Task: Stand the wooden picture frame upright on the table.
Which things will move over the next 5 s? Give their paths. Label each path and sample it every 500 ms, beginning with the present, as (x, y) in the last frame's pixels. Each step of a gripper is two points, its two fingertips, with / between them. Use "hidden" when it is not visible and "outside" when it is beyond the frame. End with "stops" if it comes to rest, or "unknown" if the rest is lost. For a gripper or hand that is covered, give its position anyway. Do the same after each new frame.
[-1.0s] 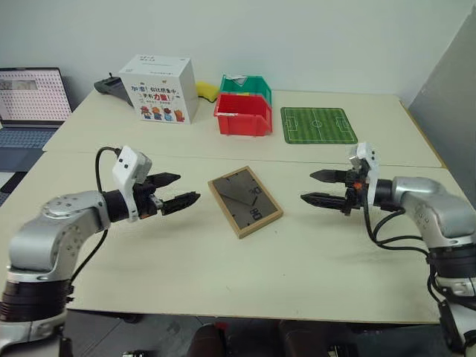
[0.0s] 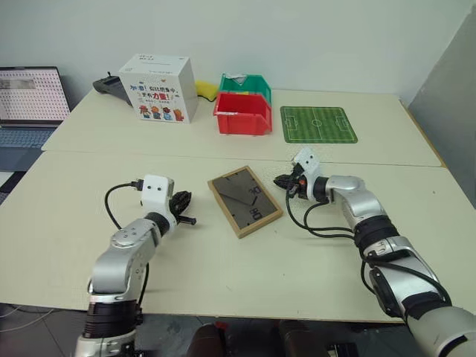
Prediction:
wooden picture frame: (245, 202) (251, 204) (263, 218) (265, 221) (263, 223) (258, 225) (259, 221) (254, 208) (252, 172) (251, 173) (259, 186)
left gripper: (187, 192)/(191, 194) (220, 198)/(222, 200) (233, 213)/(234, 216) (241, 224)/(240, 227) (247, 233)/(243, 238) (254, 238)/(249, 246) (256, 237)/(251, 244) (251, 225)/(247, 230) (246, 196)/(243, 200) (246, 196)/(243, 201) (252, 209)/(249, 213)
right gripper: (274, 178)/(273, 181) (271, 188)/(271, 190) (287, 209)/(286, 210) (289, 212)/(287, 214) (287, 215)/(286, 217) (284, 218)/(282, 220) (285, 217)/(284, 219) (295, 196)/(292, 200) (271, 157)/(261, 173) (257, 158)/(238, 178) (272, 175)/(259, 178)

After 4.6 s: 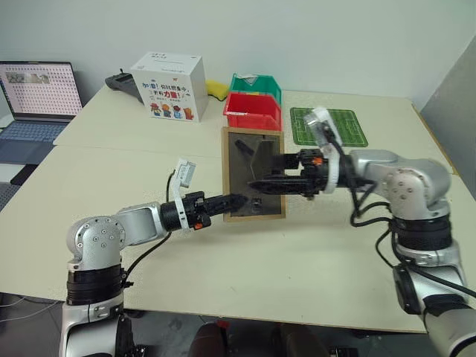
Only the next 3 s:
wooden picture frame: (254, 174) (260, 189) (266, 204) (271, 206) (269, 202) (259, 182) (249, 191)
left gripper: (248, 199)/(245, 203) (253, 211)/(249, 216) (257, 224)/(254, 229) (259, 226)/(255, 231) (244, 216)/(244, 226) (197, 207)/(218, 220) (195, 207)/(216, 225)
right gripper: (263, 161)/(248, 184) (274, 179)/(262, 177) (284, 196)/(276, 170) (284, 195)/(279, 177) (282, 196)/(277, 186) (269, 200)/(263, 206) (265, 204)/(256, 219)

